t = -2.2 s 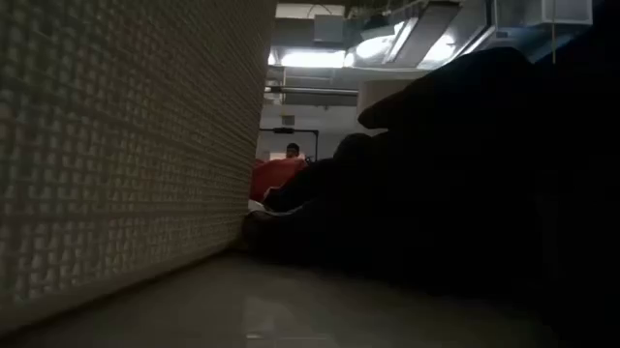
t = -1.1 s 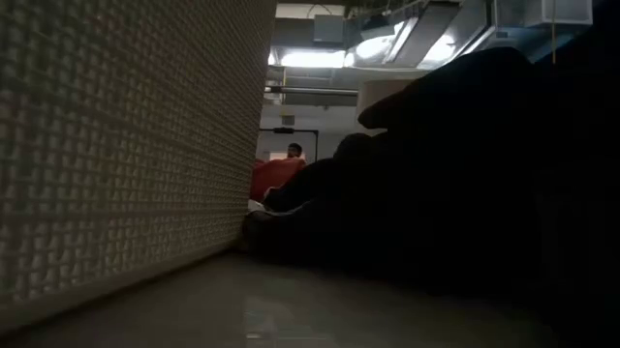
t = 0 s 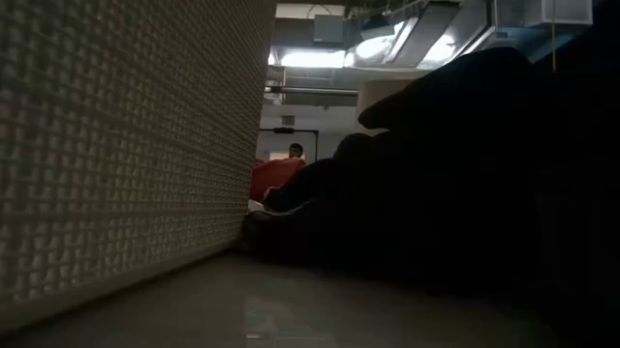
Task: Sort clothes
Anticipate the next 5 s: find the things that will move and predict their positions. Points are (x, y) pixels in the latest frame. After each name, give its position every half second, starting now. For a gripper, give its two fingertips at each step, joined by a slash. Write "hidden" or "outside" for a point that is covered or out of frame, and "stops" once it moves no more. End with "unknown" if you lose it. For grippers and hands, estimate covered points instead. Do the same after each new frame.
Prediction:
red garment: (276, 181) (276, 181) (276, 181) (276, 181) (276, 181) (276, 181) (276, 181) (276, 181) (276, 182) (288, 167) (307, 118)
left gripper: outside outside outside outside (304, 44)/(315, 44) (301, 70)/(312, 71) (295, 113)/(308, 115) (289, 157)/(303, 159) (287, 175)/(298, 176) (302, 137)/(307, 137) (316, 77)/(323, 76)

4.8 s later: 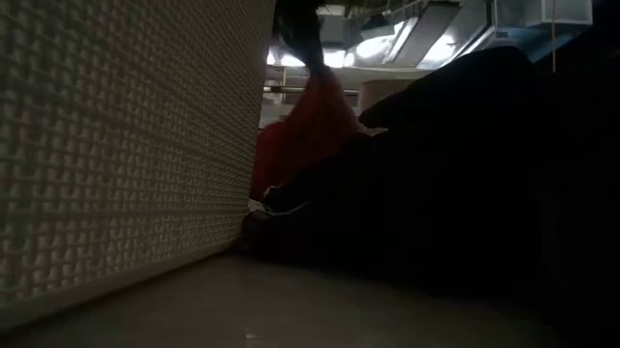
red garment: (305, 145) (311, 77) hidden hidden hidden hidden hidden hidden hidden hidden hidden
left gripper: (316, 77)/(323, 76) outside outside outside outside outside outside outside (292, 39)/(307, 32) (304, 115)/(319, 114) (296, 167)/(307, 167)

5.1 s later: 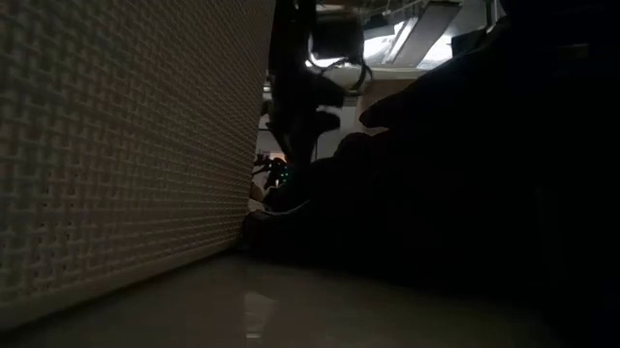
small pink cloth: (283, 196) (283, 196) (284, 194) (293, 183) (319, 103) hidden hidden hidden hidden hidden hidden
left gripper: (294, 174)/(305, 174) (287, 187)/(302, 188) (290, 194)/(298, 194) (296, 172)/(302, 172) (303, 76)/(309, 74) outside outside outside outside outside outside

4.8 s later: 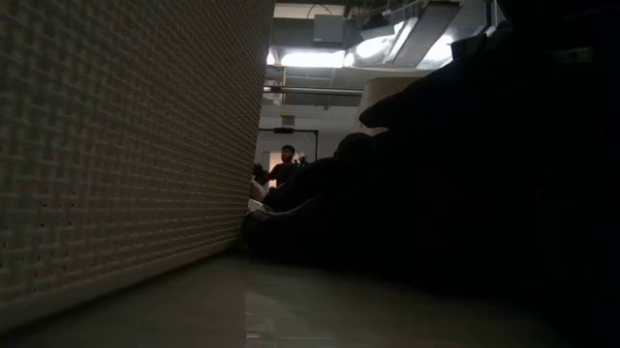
large pale pink garment: (254, 193) (254, 193) (254, 193) (254, 193) (254, 193) (254, 193) (254, 193) (254, 193) (254, 193) (255, 179) (273, 139)
left gripper: outside outside outside (234, 134)/(250, 134) (235, 156)/(251, 156) (234, 150)/(249, 150) (233, 160)/(248, 160) (231, 182)/(246, 182) (233, 191)/(242, 191) (244, 148)/(249, 148) (264, 59)/(270, 58)

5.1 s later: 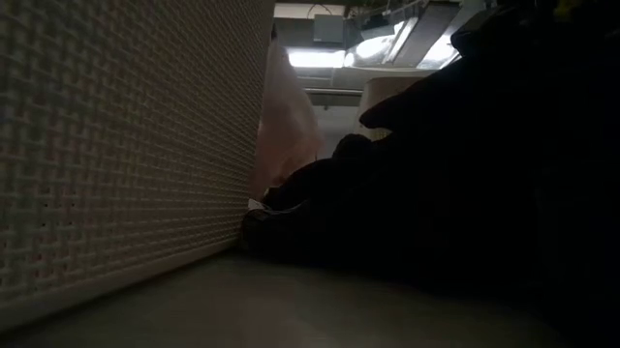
large pale pink garment: (278, 130) (280, 77) hidden hidden hidden hidden hidden hidden hidden hidden hidden
left gripper: (268, 41)/(274, 39) outside outside outside outside outside outside outside (318, 40)/(334, 37) (307, 93)/(323, 92) (307, 135)/(323, 134)

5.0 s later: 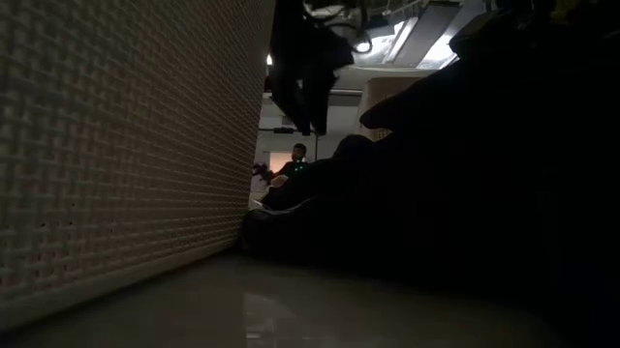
small beige cloth: (285, 187) (285, 187) (285, 188) (286, 189) (293, 176) (314, 104) (311, 4) hidden hidden hidden hidden
left gripper: (307, 135)/(323, 134) (300, 163)/(315, 163) (294, 184)/(306, 184) (292, 187)/(299, 187) (298, 164)/(304, 163) (314, 95)/(321, 94) outside outside outside outside outside

